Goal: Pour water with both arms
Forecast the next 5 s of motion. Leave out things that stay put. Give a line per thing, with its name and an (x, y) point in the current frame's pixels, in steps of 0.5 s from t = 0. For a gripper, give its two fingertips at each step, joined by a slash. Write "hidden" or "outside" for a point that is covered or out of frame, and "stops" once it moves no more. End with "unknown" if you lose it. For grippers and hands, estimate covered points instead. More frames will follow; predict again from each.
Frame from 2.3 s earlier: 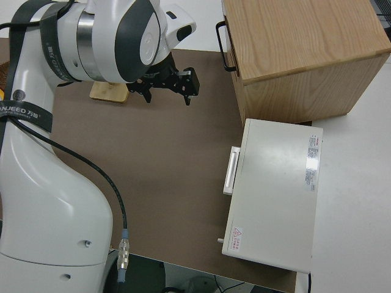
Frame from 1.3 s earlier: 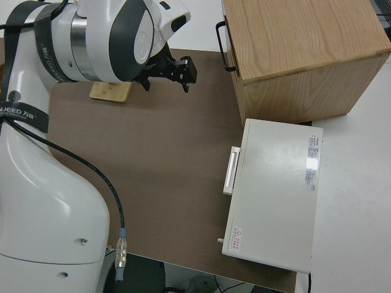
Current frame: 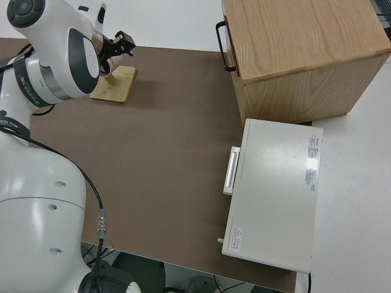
robot's right gripper: (130, 54)/(105, 70) (129, 57)/(106, 74) (122, 51)/(103, 70) (114, 46)/(98, 66) (115, 51)/(102, 68) (118, 50)/(107, 65) (117, 52)/(108, 64) (115, 54)/(109, 63) (116, 54)/(109, 63) (114, 55)/(109, 62) (114, 56)/(112, 60)

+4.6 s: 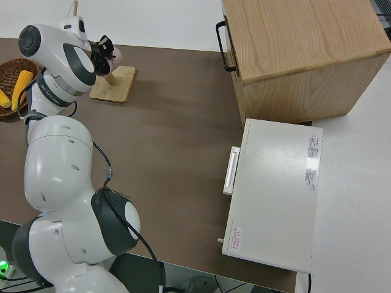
pink mug: (108, 62) (108, 62) (107, 62) (107, 62) (107, 62) (108, 62) (108, 62) (108, 62) (111, 62) (115, 62) (122, 61)
robot's right gripper: (114, 56)/(110, 62) (114, 56)/(112, 58) (113, 55)/(112, 57) (114, 55)/(112, 57) (114, 55)/(113, 56) (114, 54)/(113, 55) (115, 53)/(114, 55) (114, 55)/(113, 56) (115, 56)/(114, 58) (121, 55)/(120, 56) (124, 54)/(123, 55)

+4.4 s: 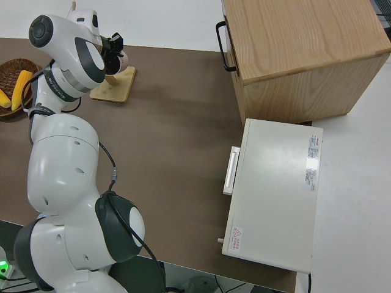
pink mug: (114, 62) (121, 62) (128, 61) (130, 65) (121, 79) (112, 93) (91, 103) (60, 109) (38, 115) (31, 121) (32, 125)
robot's right gripper: (121, 55)/(120, 56) (123, 55)/(122, 56) (131, 53)/(130, 54) (149, 52)/(148, 54) (159, 71)/(157, 73) (143, 94)/(142, 95) (92, 107)/(91, 107) (71, 113)/(70, 113) (52, 118)/(50, 117) (40, 129)/(38, 128) (39, 137)/(38, 137)

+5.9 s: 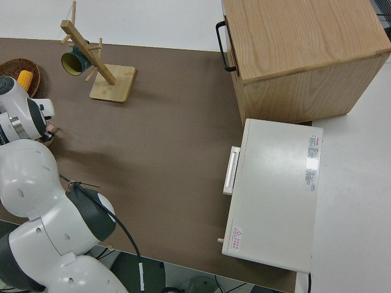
robot's left gripper: outside outside outside outside outside outside (3, 138)/outside (10, 144)/(2, 137) (12, 148)/(5, 142) (12, 148)/(5, 142) (5, 148)/outside
robot's right gripper: (45, 141)/(44, 140) (53, 142)/(39, 135) (51, 140)/(31, 129) (51, 133)/(31, 124) (100, 97)/(73, 99) (160, 75)/(131, 84) (213, 83)/(179, 88) (205, 96)/(170, 100) (196, 93)/(161, 98) stops

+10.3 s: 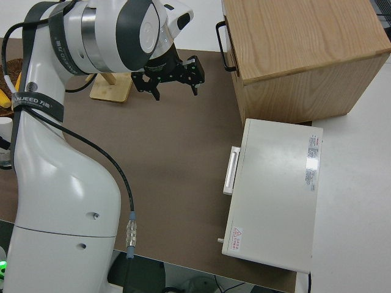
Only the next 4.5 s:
robot's left gripper: (12, 150)/(2, 144) (12, 147)/(2, 142) (5, 138)/outside outside outside outside outside outside outside outside

